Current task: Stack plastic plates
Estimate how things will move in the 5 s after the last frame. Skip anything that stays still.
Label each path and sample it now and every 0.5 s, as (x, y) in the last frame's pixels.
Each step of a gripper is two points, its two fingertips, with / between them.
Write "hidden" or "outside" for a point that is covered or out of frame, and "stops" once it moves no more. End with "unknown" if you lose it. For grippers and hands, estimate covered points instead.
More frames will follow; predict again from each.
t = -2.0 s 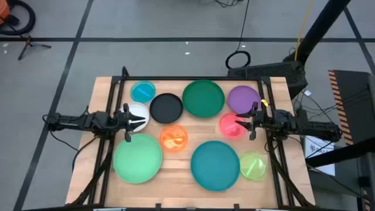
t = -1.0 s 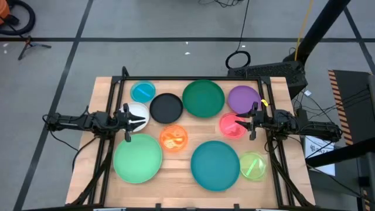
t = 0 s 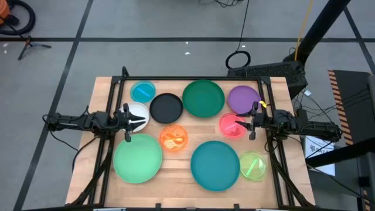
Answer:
robot's left gripper: (145, 119)/(146, 122) (145, 117)/(145, 120) (143, 114)/(143, 117) (141, 112)/(141, 114) (150, 114)/(150, 116) (155, 121)/(156, 123) (156, 129)/(156, 132) (157, 133)/(157, 136) (156, 138)/(156, 141) (153, 136)/(154, 144) (154, 132)/(154, 140)
robot's right gripper: (235, 121)/(236, 116) (236, 119)/(236, 114) (246, 118)/(245, 112) (236, 118)/(235, 112) (233, 118)/(232, 113) stops

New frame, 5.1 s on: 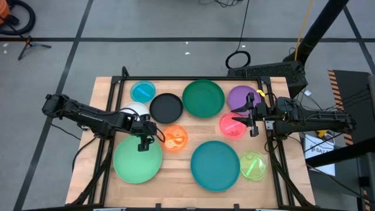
light green plate: (138, 158) (138, 158) (138, 158) (139, 159) (141, 159) (142, 161) (141, 162) (154, 151) (170, 137) (187, 108) (195, 91)
robot's left gripper: (154, 132)/(154, 140) (153, 136)/(152, 144) (152, 136)/(151, 144) (151, 137)/(149, 145) (150, 137)/(149, 145) (148, 139)/(148, 142) (149, 138)/(149, 139) (149, 135)/(149, 136) (163, 120)/(163, 120) (175, 81)/(175, 81) (177, 78)/(177, 78)

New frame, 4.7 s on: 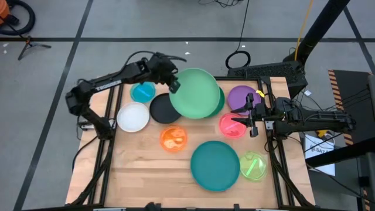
light green plate: (195, 93) (195, 89) (197, 86) (198, 87) (198, 87) (198, 90) (200, 96) (204, 98) stops
robot's left gripper: (176, 78)/(177, 78) (177, 77)/(177, 77) (180, 75)/(180, 75) (181, 75)/(181, 76) (181, 75)/(181, 76) (180, 75)/(181, 76) (179, 75)/(182, 77) (188, 87)/(189, 90) (193, 113)/(192, 117) (183, 117)/(183, 121) (168, 116)/(169, 120)

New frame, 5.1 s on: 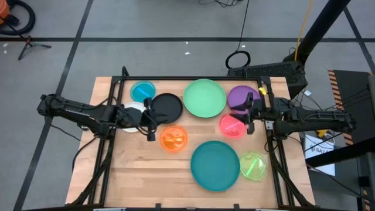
robot's left gripper: (167, 115)/(168, 120) (164, 110)/(165, 114) (149, 102)/(150, 106) (146, 102)/(148, 106) stops
robot's right gripper: (229, 113)/(229, 108) (211, 119)/(211, 115) (208, 132)/(208, 127) (207, 142)/(208, 137) (200, 133)/(201, 128) (189, 112)/(191, 108) (187, 110)/(188, 109) (188, 109)/(188, 109) (190, 127)/(190, 127) (200, 143)/(200, 137) (203, 145)/(203, 138)

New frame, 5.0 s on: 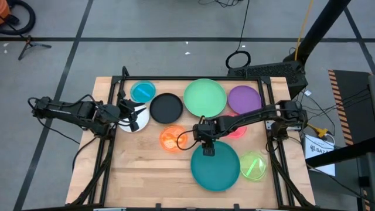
large teal plate: (215, 166) (215, 166) (214, 166) (207, 171) (203, 170) (196, 149) (195, 115) (202, 97) stops
robot's right gripper: (203, 145)/(203, 138) (202, 147)/(202, 140) (201, 149)/(201, 143) (202, 149)/(202, 148) (202, 148)/(202, 148) (200, 125)/(200, 125) (207, 96)/(207, 96) (216, 84)/(217, 84) (215, 85)/(218, 83) (215, 92)/(217, 90) (204, 119)/(205, 115)

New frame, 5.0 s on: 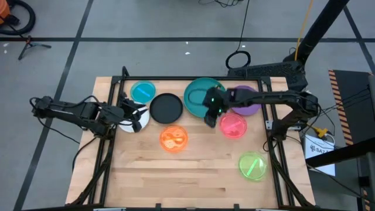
robot's left gripper: (147, 106)/(148, 109) (153, 112)/(155, 115) (154, 113)/(156, 117) (161, 112)/(163, 115) (164, 110)/(166, 113) (175, 111)/(177, 115) (181, 114)/(182, 117) (181, 112)/(182, 115) (181, 113)/(182, 116) (180, 113)/(183, 118) (180, 115)/(182, 120)
robot's right gripper: (204, 119)/(205, 115) (207, 144)/(207, 139) (208, 146)/(208, 141) (215, 126)/(215, 121) (212, 120)/(212, 115) (214, 119)/(214, 114) (218, 119)/(218, 114) stops

